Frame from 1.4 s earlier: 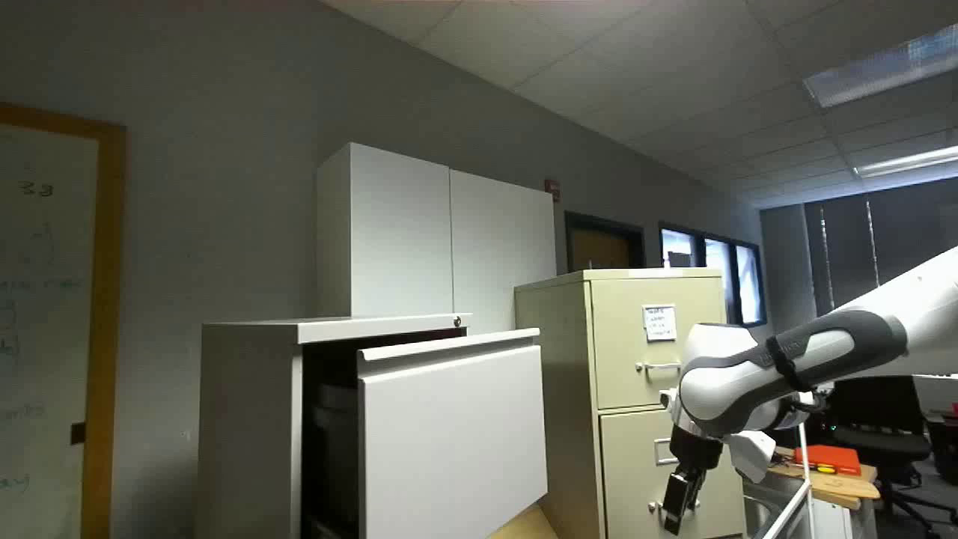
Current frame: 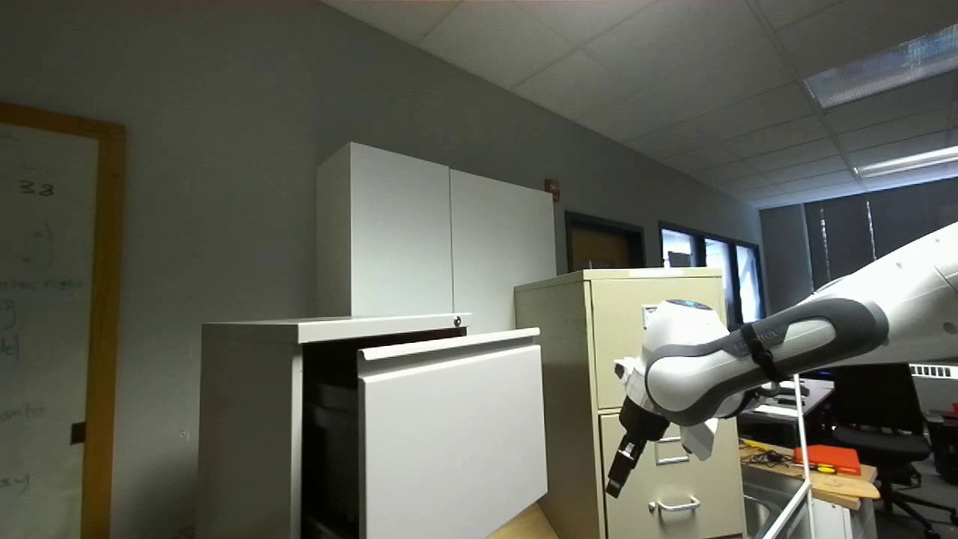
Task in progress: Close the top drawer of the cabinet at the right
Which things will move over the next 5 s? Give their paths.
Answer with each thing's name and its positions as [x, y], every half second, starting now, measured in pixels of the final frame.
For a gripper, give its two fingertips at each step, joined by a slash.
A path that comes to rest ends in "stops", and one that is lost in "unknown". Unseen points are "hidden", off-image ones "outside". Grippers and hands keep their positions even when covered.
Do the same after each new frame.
white cabinet drawer: [443, 442] [443, 442] [443, 442] [443, 442] [440, 441] [430, 439] [415, 436] stops
gripper: [624, 473]/[613, 493] [568, 437]/[565, 442] [538, 416]/[538, 416] [517, 375]/[517, 375] [499, 346]/[499, 346] [482, 344]/[481, 344] [451, 331]/[451, 331] [439, 331]/[439, 331] [465, 297]/[465, 297] [508, 317]/[508, 317] [508, 376]/[508, 376]

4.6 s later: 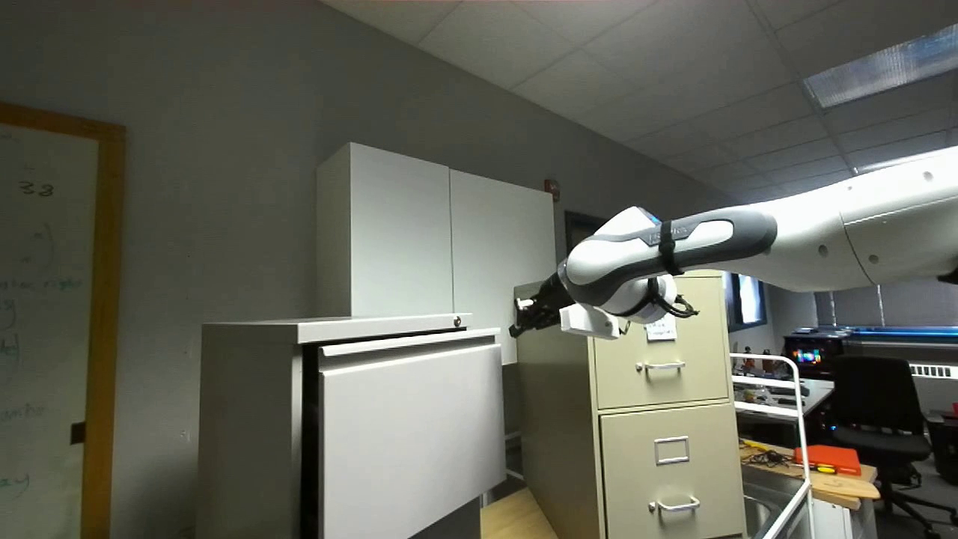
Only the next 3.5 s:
white cabinet drawer: [410, 434] [410, 434] [410, 434] [409, 434] [407, 433] [406, 433] [396, 431] [390, 429]
gripper: [512, 332]/[512, 332] [502, 379]/[502, 379] [472, 371]/[472, 371] [456, 365]/[456, 365] [443, 346]/[443, 346] [434, 344]/[434, 344] [420, 353]/[420, 353] [409, 349]/[408, 349]

